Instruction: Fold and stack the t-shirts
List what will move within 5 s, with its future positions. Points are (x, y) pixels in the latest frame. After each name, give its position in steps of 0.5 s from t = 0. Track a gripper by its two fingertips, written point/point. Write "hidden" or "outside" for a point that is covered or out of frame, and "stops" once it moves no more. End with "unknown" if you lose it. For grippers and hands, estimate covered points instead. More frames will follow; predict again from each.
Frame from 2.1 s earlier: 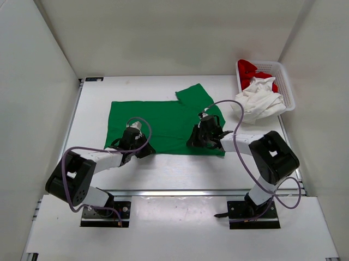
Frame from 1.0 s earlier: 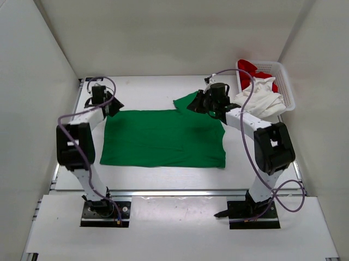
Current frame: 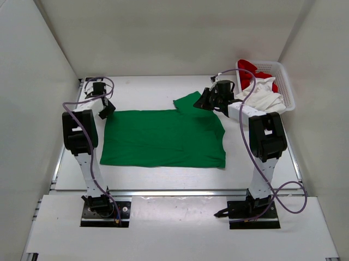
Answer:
robot's left gripper: (106, 116)/(112, 111) (104, 110)/(111, 106) (103, 114)/(111, 110) (107, 112)/(111, 110) (107, 110)/(107, 110) (106, 112)/(109, 110) (108, 111)/(108, 111) (107, 111)/(107, 111) (108, 107)/(108, 107) stops
robot's right gripper: (194, 105)/(194, 105) (196, 105)/(196, 105) (194, 105)/(194, 105) (192, 105)/(192, 105) (199, 94)/(201, 95) (198, 94)/(200, 95) (197, 84)/(201, 85) (197, 88)/(202, 89) (194, 90)/(198, 91) (196, 89)/(196, 89) (200, 80)/(200, 80)

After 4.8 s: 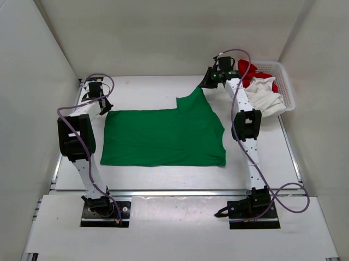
green t-shirt: (166, 134) (166, 135) (164, 138) (164, 141) (165, 144) (166, 147) stops
robot's left gripper: (108, 109)/(108, 109) (108, 104)/(108, 104) (110, 106)/(110, 106) (105, 112)/(105, 112) (104, 120)/(104, 120) (104, 128)/(104, 128) (114, 118)/(116, 116) (151, 140)/(153, 139) (154, 141)/(156, 140) stops
robot's right gripper: (199, 85)/(199, 85) (194, 90)/(194, 90) (204, 105)/(204, 105) (212, 122)/(212, 122) (220, 139)/(220, 139) (220, 156)/(220, 156) (215, 147)/(215, 147) (194, 135)/(198, 135) (192, 139)/(195, 139) (193, 144)/(193, 144) (191, 156)/(192, 156)

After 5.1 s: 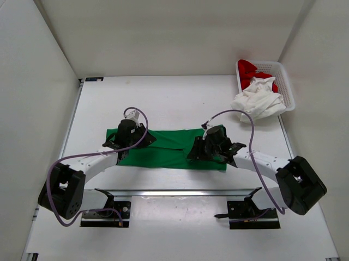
green t-shirt: (166, 148) (166, 148) (166, 148) (167, 146) (167, 146) (167, 146) (167, 146) (162, 142) (156, 116) stops
robot's left gripper: (155, 139)/(156, 138) (154, 138)/(156, 137) (148, 144)/(149, 143) (143, 138)/(144, 137) (158, 146)/(159, 146) (159, 149)/(160, 149) (157, 146)/(159, 145) (157, 143)/(158, 143) (148, 142)/(150, 141) (141, 139)/(142, 138) (132, 142)/(134, 141)
robot's right gripper: (188, 157)/(192, 157) (218, 135)/(221, 137) (218, 130)/(218, 130) (221, 122)/(224, 124) (208, 140)/(208, 140) (203, 150)/(203, 150) (202, 153)/(202, 153) (195, 141)/(195, 141) (187, 89)/(187, 89) (167, 138)/(172, 137) (148, 137)/(151, 138)

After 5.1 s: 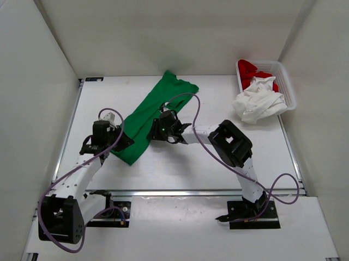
green t-shirt: (156, 115) (170, 129) (175, 135) (178, 140) (178, 140) (178, 140) (178, 140) (178, 140) (179, 137) (180, 126) (180, 120)
robot's left gripper: (132, 142)/(134, 141) (144, 148)/(146, 147) (147, 173)/(154, 171) (153, 184)/(159, 184) (154, 190)/(160, 189) (154, 193)/(157, 192) (154, 189)/(159, 187) (154, 193)/(160, 190) (159, 188)/(159, 188) (167, 153)/(167, 153) (163, 131)/(163, 131)
robot's right gripper: (148, 137)/(150, 137) (179, 147)/(179, 147) (196, 164)/(200, 164) (196, 183)/(201, 184) (196, 193)/(200, 194) (195, 192)/(200, 194) (194, 187)/(199, 188) (194, 188)/(197, 189) (196, 189)/(196, 189) (198, 147)/(198, 147) (199, 122)/(199, 122)

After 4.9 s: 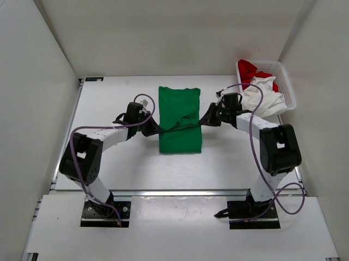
green t-shirt: (180, 121) (180, 119) (180, 119) (180, 119) (180, 119) (179, 119) (179, 122) (181, 135) (184, 125) stops
robot's left gripper: (163, 131)/(163, 131) (165, 121)/(166, 121) (158, 113)/(161, 111) (166, 146)/(169, 144) (157, 146)/(162, 142) (158, 147)/(163, 144) (160, 148)/(160, 148) (154, 146)/(154, 146) (169, 109)/(169, 109) (160, 107)/(167, 102) (172, 124)/(176, 122)
robot's right gripper: (199, 122)/(199, 122) (198, 119)/(198, 119) (199, 113)/(202, 114) (191, 139)/(191, 139) (194, 145)/(195, 145) (195, 147)/(200, 148) (194, 151)/(194, 151) (196, 155)/(196, 155) (206, 112)/(206, 112) (203, 102)/(207, 104) (189, 112)/(189, 112)

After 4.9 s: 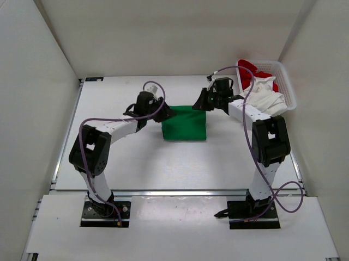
green t-shirt: (184, 123) (184, 123) (184, 123) (185, 121) (150, 105) (102, 105) (92, 106) stops
white t-shirt: (260, 101) (260, 101) (260, 101) (260, 101) (260, 101) (260, 101) (260, 101) (260, 101) (260, 101) (258, 100) (234, 105)
robot's left gripper: (171, 116)/(176, 113) (168, 138)/(172, 135) (155, 124)/(165, 118) (166, 122)/(169, 122) (144, 100)/(144, 100) (96, 118)/(99, 112) (107, 108)/(115, 94) (162, 132)/(166, 131) (167, 165)/(175, 165) (166, 160)/(174, 159) (155, 140)/(162, 137)
robot's right gripper: (193, 108)/(193, 108) (183, 109)/(183, 109) (184, 100)/(186, 101) (195, 106)/(198, 107) (199, 131)/(203, 131) (198, 139)/(201, 139) (203, 134)/(203, 134) (253, 90)/(256, 92) (266, 99)/(274, 103) (277, 85)/(277, 85) (236, 55)/(236, 55)

